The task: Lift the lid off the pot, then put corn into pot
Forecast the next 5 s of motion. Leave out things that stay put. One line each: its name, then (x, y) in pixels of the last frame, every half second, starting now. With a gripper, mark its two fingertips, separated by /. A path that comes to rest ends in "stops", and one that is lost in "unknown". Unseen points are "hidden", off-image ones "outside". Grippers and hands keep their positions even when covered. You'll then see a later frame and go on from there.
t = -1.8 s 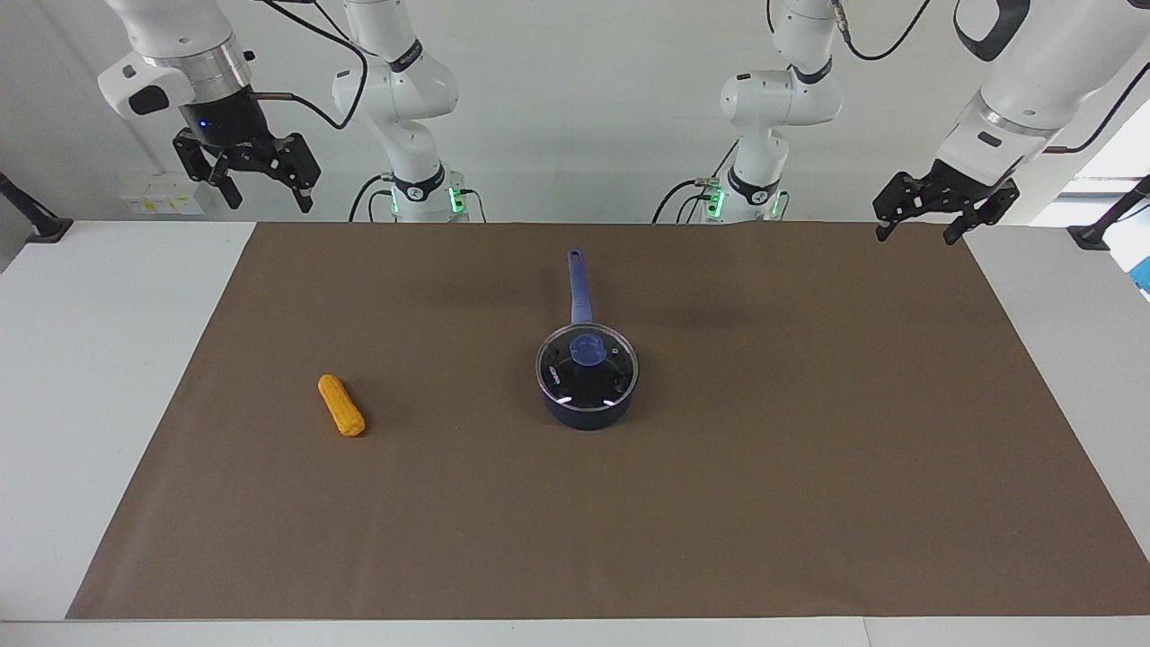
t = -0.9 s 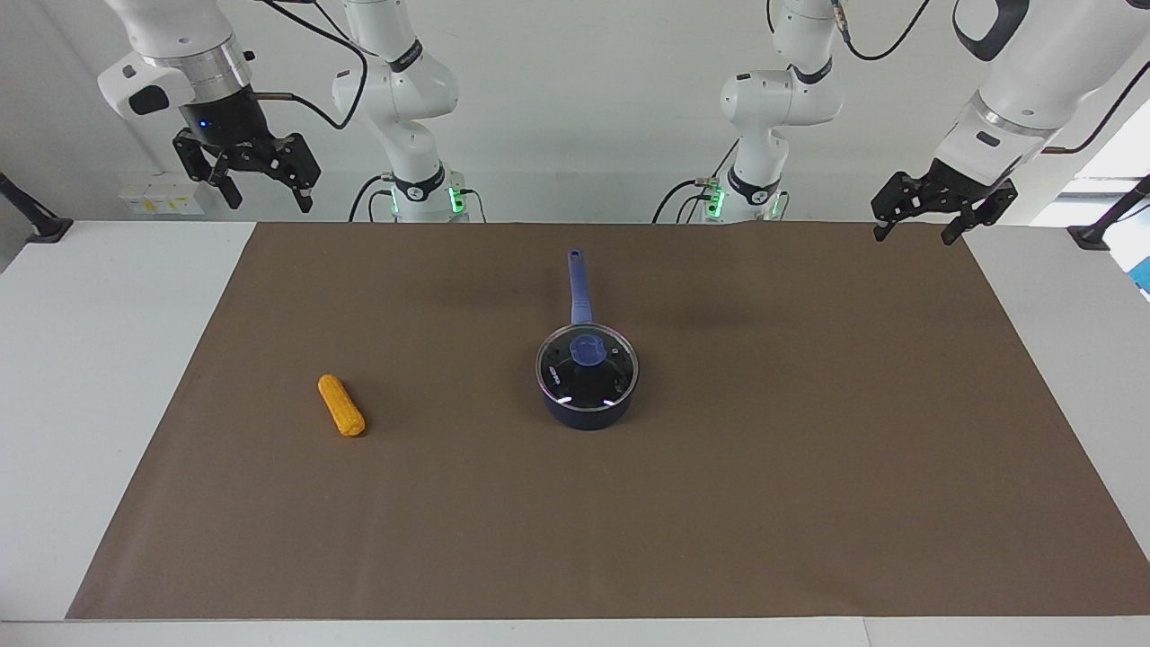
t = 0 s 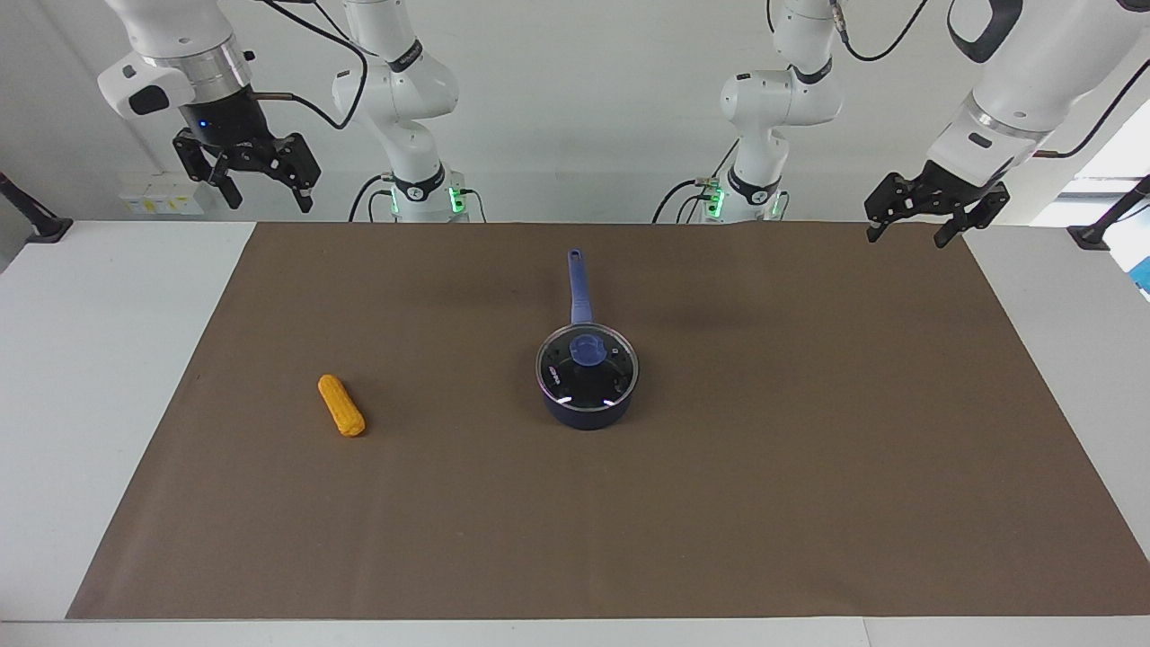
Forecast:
glass lid with blue knob: (586, 365) (586, 365) (586, 365) (586, 365) (586, 365) (586, 365) (591, 367) (591, 367) (626, 368) (662, 372) (775, 384)
robot's left gripper: (840, 251)/(902, 254) (757, 281)/(816, 283) (680, 306)/(735, 304) (608, 338)/(660, 331) (576, 344)/(629, 337) (563, 353)/(614, 346) (572, 354)/(605, 349) (575, 355)/(607, 350) (602, 355)/(636, 348) (669, 362)/(704, 355) (800, 385)/(836, 380)

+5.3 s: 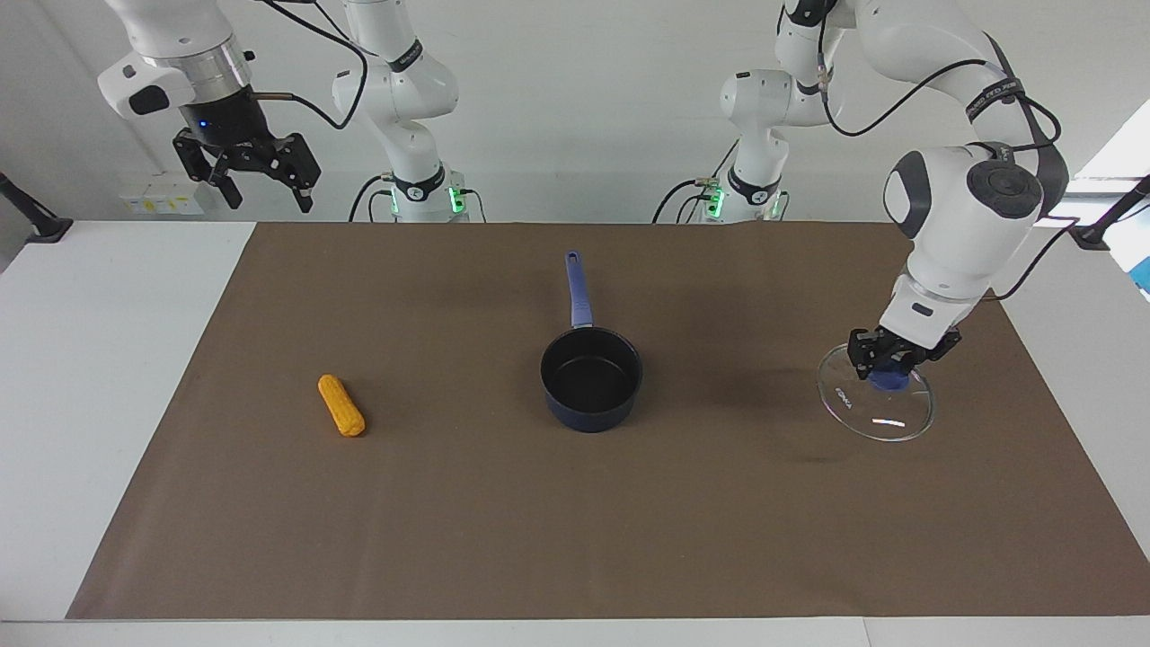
glass lid with blue knob: (877, 392) (874, 377) (859, 373) (846, 370) stops
yellow corn cob: (341, 404) (341, 404) (341, 404) (341, 404) (341, 404) (341, 404) (342, 405) (346, 406) (343, 403) (374, 382) (460, 359)
robot's left gripper: (861, 377)/(898, 374) (866, 360)/(901, 359) (844, 357)/(875, 357) (843, 356)/(892, 353) (842, 353)/(895, 351) (868, 310)/(927, 308) (886, 256)/(950, 256) stops
robot's right gripper: (239, 204)/(305, 208) (240, 202)/(306, 206) (253, 251)/(319, 251) (284, 339)/(344, 323) (295, 382)/(347, 358) (308, 399)/(357, 374) (319, 418)/(365, 390) (338, 415)/(358, 402) (330, 415)/(348, 405) (357, 379)/(378, 373) (458, 347)/(480, 345)

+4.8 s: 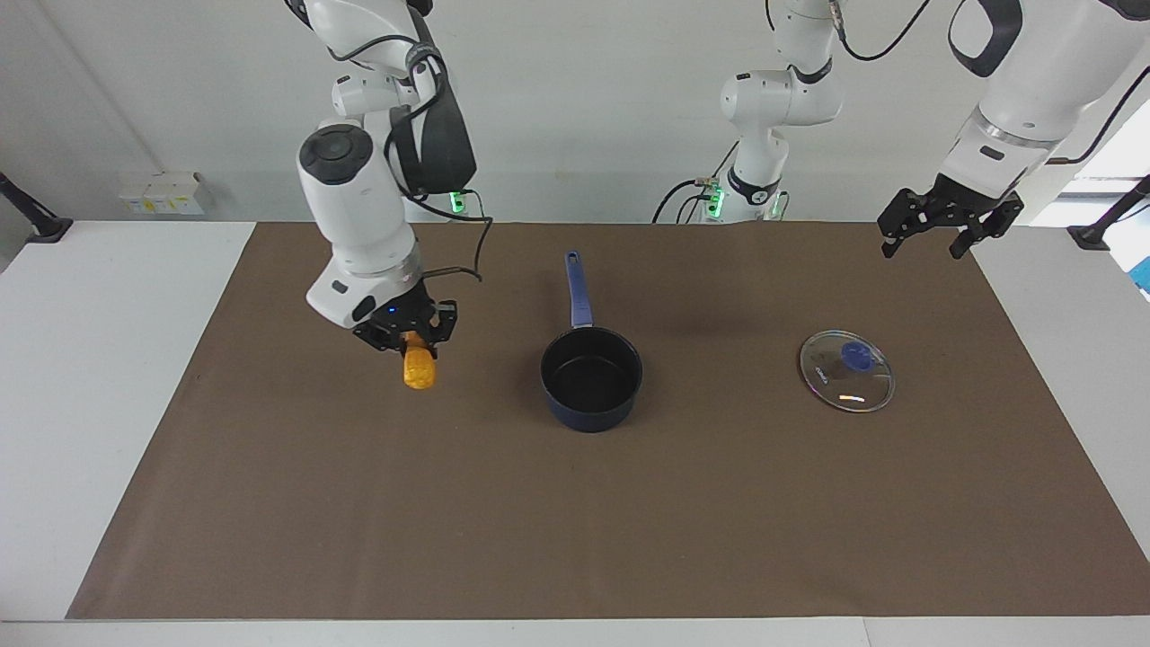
yellow corn cob: (417, 361) (510, 356) (576, 355) (590, 372) (599, 384) (596, 385) stops
robot's right gripper: (408, 358)/(431, 355) (508, 338)/(530, 337) (571, 361)/(591, 358) (588, 378)/(607, 375) (585, 384)/(604, 381) (582, 386)/(601, 382) (573, 386)/(607, 381) (545, 377)/(599, 370) (478, 339)/(536, 336) (406, 295)/(465, 299) (332, 270)/(390, 279)

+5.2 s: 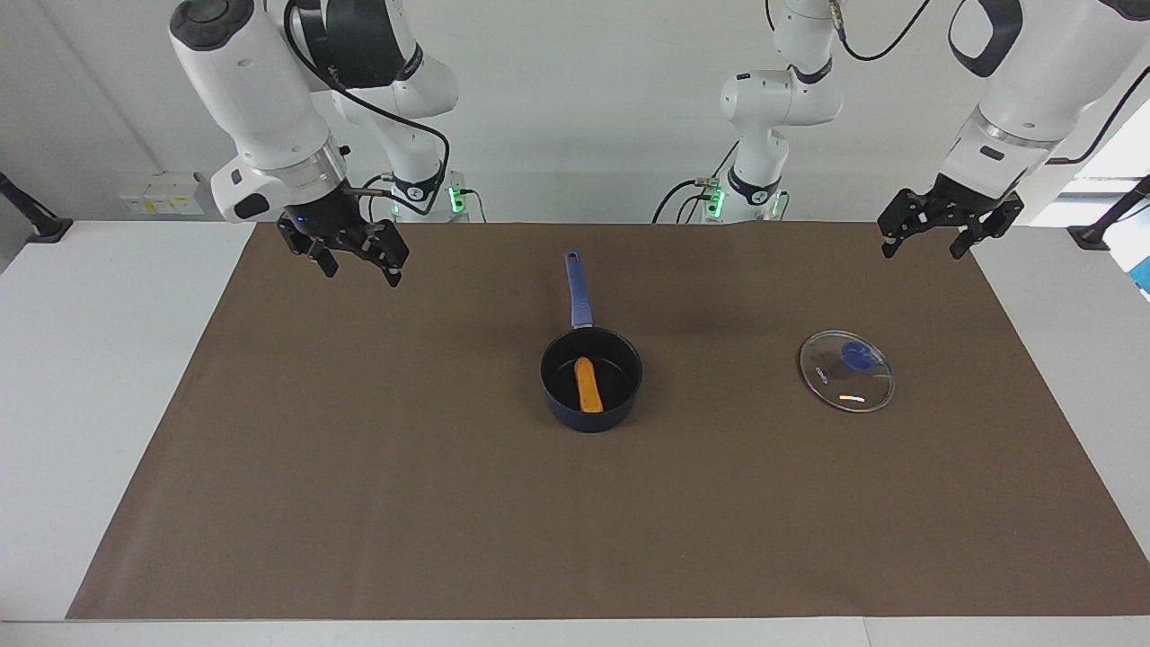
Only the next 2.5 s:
robot's right gripper: (319, 254)/(378, 262) (283, 226)/(346, 234) (254, 195)/(319, 202) stops

